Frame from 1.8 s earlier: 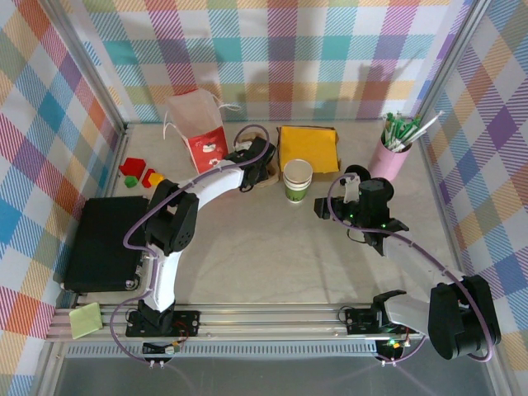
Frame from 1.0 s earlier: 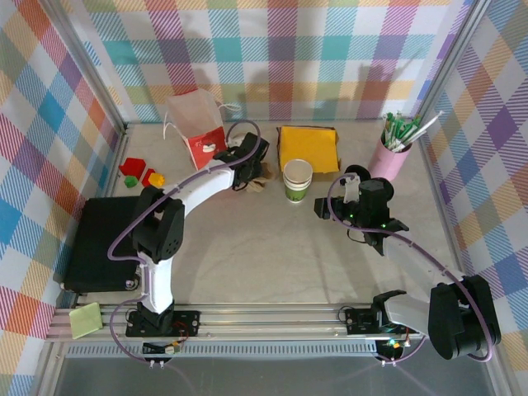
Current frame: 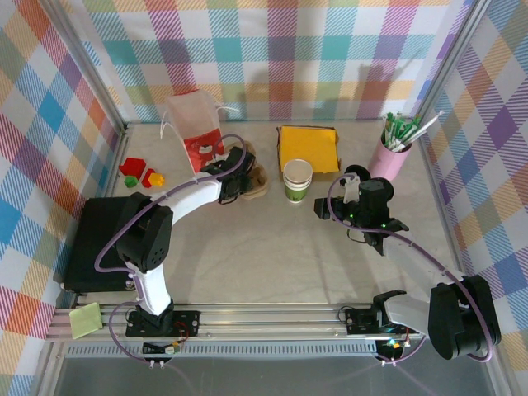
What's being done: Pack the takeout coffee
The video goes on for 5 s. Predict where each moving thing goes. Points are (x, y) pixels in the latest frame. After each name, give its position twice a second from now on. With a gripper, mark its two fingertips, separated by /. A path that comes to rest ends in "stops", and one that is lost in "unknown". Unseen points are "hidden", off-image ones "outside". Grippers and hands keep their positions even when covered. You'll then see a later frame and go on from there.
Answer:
brown pulp cup carrier: (247, 170) (247, 170) (248, 170) (248, 169) (251, 162) (253, 156) (259, 140) (263, 151) (263, 170) (262, 177) (261, 185)
robot's left gripper: (235, 186)/(240, 185) (234, 185)/(242, 183) (234, 184)/(242, 182) (235, 186)/(240, 184) (239, 182)/(239, 182) (245, 171)/(245, 171) (248, 153)/(249, 153) (239, 157)/(239, 157) (240, 187)/(240, 187) stops
robot's right gripper: (317, 201)/(336, 199) (316, 202)/(336, 199) (316, 202)/(336, 199) (316, 202)/(336, 199) (316, 202)/(336, 199) (320, 194)/(341, 190) (319, 186)/(340, 177) (299, 170)/(316, 154) (262, 183)/(277, 165) (260, 191)/(274, 173) (261, 193)/(272, 176)

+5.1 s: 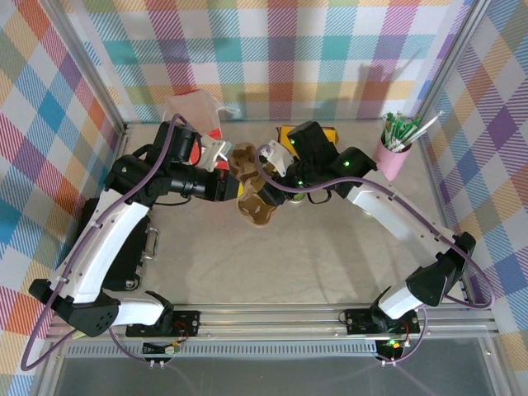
brown pulp cup carrier: (261, 186) (261, 187) (274, 195) (289, 204) (296, 209) (297, 209) (298, 207) (300, 201) (292, 198) (277, 201) (277, 202)
red paper bag: (200, 140) (200, 140) (200, 140) (200, 140) (200, 140) (194, 148) (186, 162) (212, 198) (250, 220) (264, 220) (267, 221)
robot's left gripper: (241, 191)/(241, 191) (243, 191)/(243, 191) (213, 163)/(231, 162) (162, 131)/(181, 121) (163, 127)/(178, 120) (170, 128)/(171, 128) (163, 138)/(163, 138) (180, 179)/(181, 178) (232, 196)/(232, 196) (241, 198)/(242, 198) (245, 200)/(245, 200)
robot's right gripper: (260, 193)/(272, 176) (261, 190)/(269, 179) (269, 196)/(277, 187) (284, 205)/(292, 195) (290, 209)/(298, 199) (290, 209)/(298, 200) (291, 206)/(299, 196) (294, 201)/(302, 190) (288, 196)/(295, 184) (262, 215)/(266, 207) (267, 211)/(274, 205)

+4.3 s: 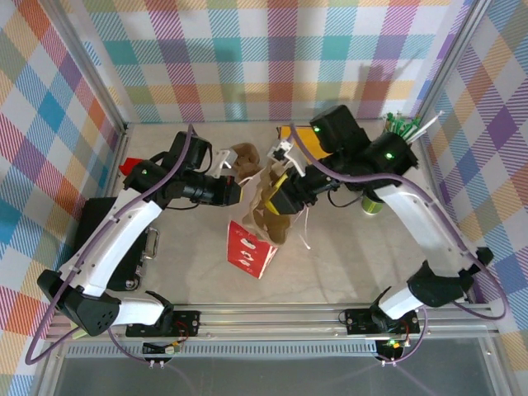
brown pulp cup carrier: (276, 200) (277, 201) (278, 203) (278, 206) (276, 212) (275, 218) (275, 221) stops
robot's right gripper: (267, 206)/(271, 197) (263, 215)/(268, 208) (272, 210)/(279, 204) (274, 211)/(282, 205) (274, 217)/(282, 210) (276, 225)/(284, 217) (274, 225)/(282, 216) (274, 229)/(281, 218) (275, 233)/(283, 221) (274, 235)/(285, 219) (264, 216)/(279, 198)

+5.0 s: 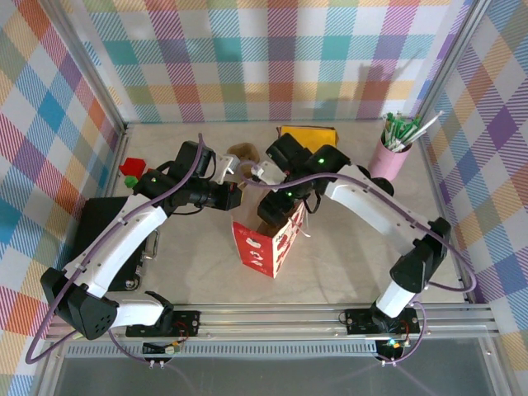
robot's left gripper: (241, 199)/(241, 199) (235, 197)/(243, 198) (235, 182)/(249, 185) (271, 200)/(279, 202) (272, 212)/(274, 212) (271, 224)/(271, 225) (267, 235)/(268, 235) (265, 244)/(265, 244) (263, 251)/(263, 252) (263, 253)/(263, 253) (267, 247)/(268, 247)
robot's right gripper: (265, 216)/(279, 198) (270, 192)/(295, 180) (295, 188)/(317, 191) (294, 187)/(311, 193) (298, 192)/(308, 196) (300, 195)/(307, 198) (302, 198)/(307, 200) stops

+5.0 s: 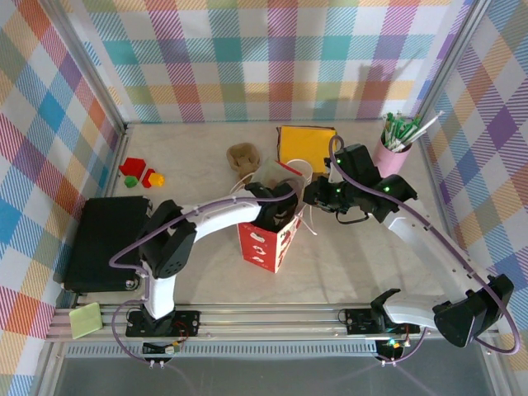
brown pulp cup carrier: (275, 224) (275, 224) (275, 224) (275, 224) (275, 224) (275, 224) (270, 223) (258, 221) (253, 224) (270, 229) (272, 235)
red paper bag: (271, 216) (271, 216) (271, 216) (271, 216) (271, 216) (271, 216) (268, 216) (260, 214) (260, 217) (271, 219) (270, 227)
robot's left gripper: (267, 246)/(268, 247) (270, 226)/(271, 226) (263, 194)/(273, 196) (232, 171)/(254, 175) (232, 175)/(254, 182) (242, 177)/(259, 184) (252, 177)/(257, 179) (247, 178)/(248, 178) (241, 184)/(242, 184) (248, 188)/(249, 188) (248, 195)/(249, 194)
robot's right gripper: (303, 198)/(307, 200) (304, 199)/(308, 200) (303, 198)/(308, 201) (302, 188)/(321, 194) (328, 176)/(353, 179) (342, 190)/(368, 194) (355, 192)/(381, 199) (375, 188)/(399, 200) (370, 183)/(394, 195) (369, 181)/(393, 192) (371, 180)/(394, 189)

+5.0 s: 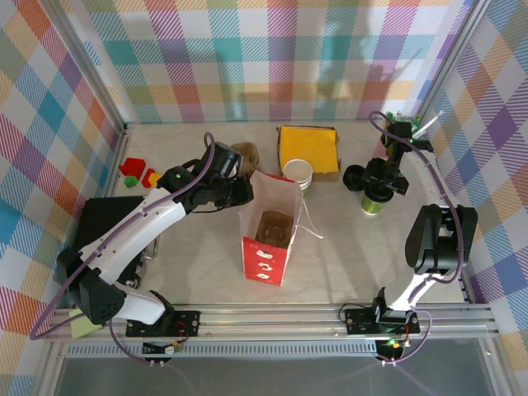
green coffee cup with black lid: (377, 196) (377, 196) (375, 198) (375, 198) (375, 198) (375, 199) (374, 200) (373, 202) (359, 194) (337, 178) (322, 167)
robot's right gripper: (371, 180)/(394, 189) (369, 183)/(392, 191) (368, 185)/(391, 192) (366, 186)/(390, 193) (367, 186)/(389, 192) (367, 188)/(389, 194) (368, 188)/(389, 194) (366, 191)/(386, 196) (353, 179)/(375, 182) (335, 172)/(358, 172) (307, 156)/(331, 155)

